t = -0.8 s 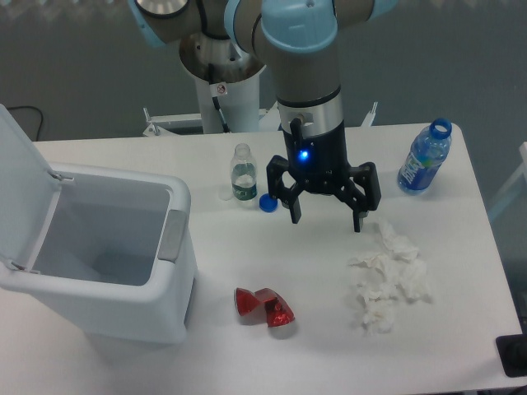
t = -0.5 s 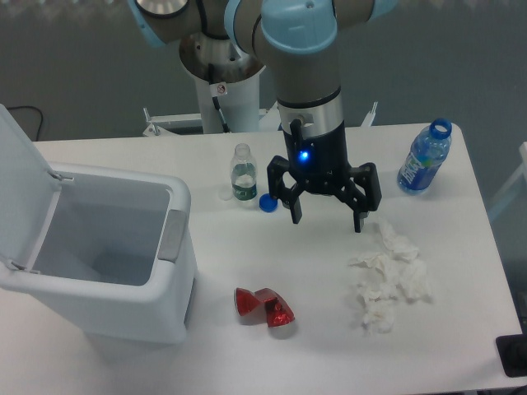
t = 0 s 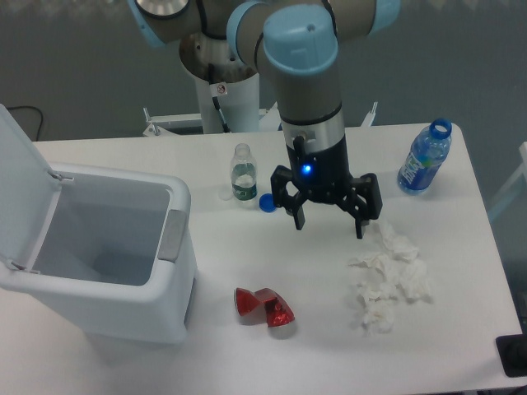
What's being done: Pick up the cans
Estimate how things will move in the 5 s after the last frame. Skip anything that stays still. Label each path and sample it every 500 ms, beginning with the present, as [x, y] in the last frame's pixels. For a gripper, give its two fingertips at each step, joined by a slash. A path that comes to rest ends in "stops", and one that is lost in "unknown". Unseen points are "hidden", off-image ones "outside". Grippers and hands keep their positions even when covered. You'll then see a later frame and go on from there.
gripper: [358, 235]/[302, 227] [354, 244]/[302, 236] [341, 263]/[288, 267] [322, 284]/[272, 294] [320, 296]/[275, 316] [315, 303]/[272, 323] [311, 310]/[268, 329] [310, 313]/[267, 329] [311, 317]/[268, 332] [307, 316]/[265, 331] [304, 314]/[263, 327]

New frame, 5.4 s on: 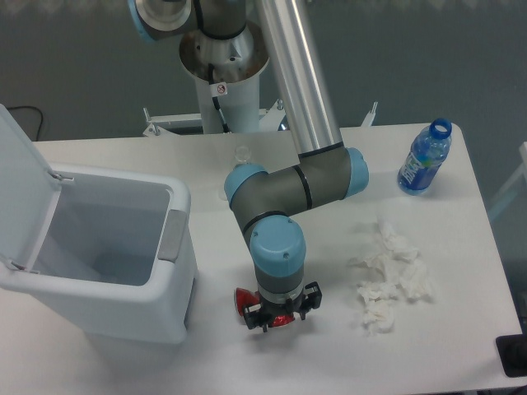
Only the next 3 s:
crushed red can: [264, 307] [265, 307] [267, 306] [283, 297] [305, 281] [311, 262] [309, 248]
gripper: [301, 316]/[266, 327] [299, 317]/[268, 326] [298, 318]/[271, 325] [309, 315]/[280, 321] [340, 301]/[307, 297] [336, 286]/[305, 273] [326, 271]/[297, 256]

